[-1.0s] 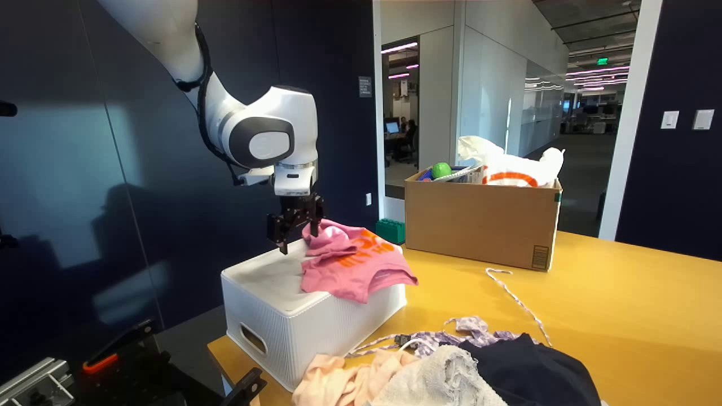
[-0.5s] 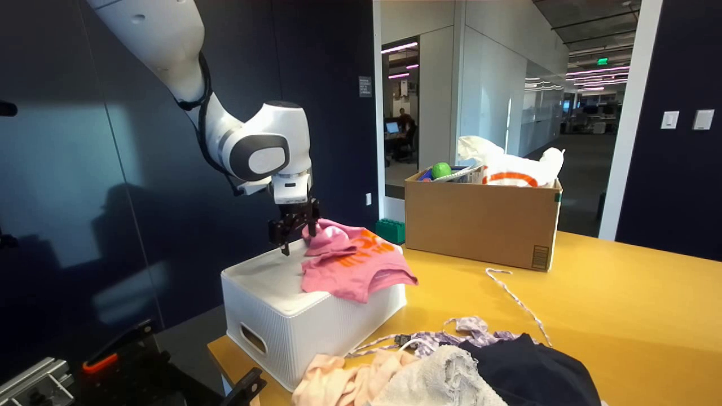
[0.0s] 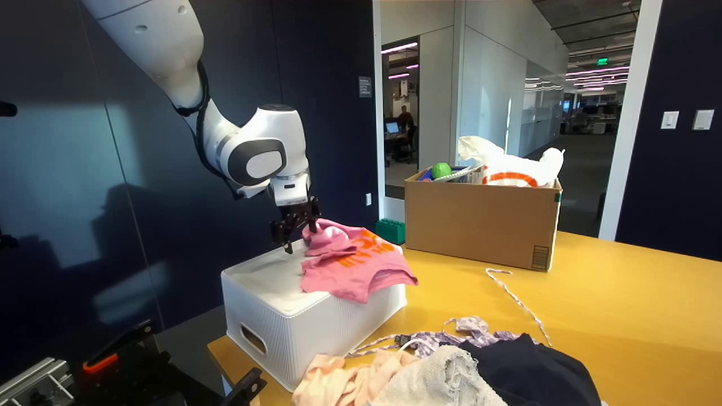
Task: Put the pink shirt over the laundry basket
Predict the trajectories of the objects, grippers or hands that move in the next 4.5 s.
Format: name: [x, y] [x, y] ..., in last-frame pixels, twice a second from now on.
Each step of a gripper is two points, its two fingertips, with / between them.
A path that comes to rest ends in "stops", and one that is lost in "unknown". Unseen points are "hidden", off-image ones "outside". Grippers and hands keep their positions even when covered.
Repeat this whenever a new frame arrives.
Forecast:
pink shirt: [353, 262] [353, 262] [353, 262] [353, 262] [353, 264] [348, 269] [337, 274] [312, 283] [300, 290] [299, 290]
gripper: [290, 252]/[312, 233] [300, 252]/[321, 232] [306, 252]/[326, 233] [306, 250]/[314, 241] [307, 249]/[308, 248] [286, 253]/[287, 251] [260, 250]/[261, 248] [214, 222]/[217, 220] [218, 223]/[242, 211] [244, 252]/[280, 230]

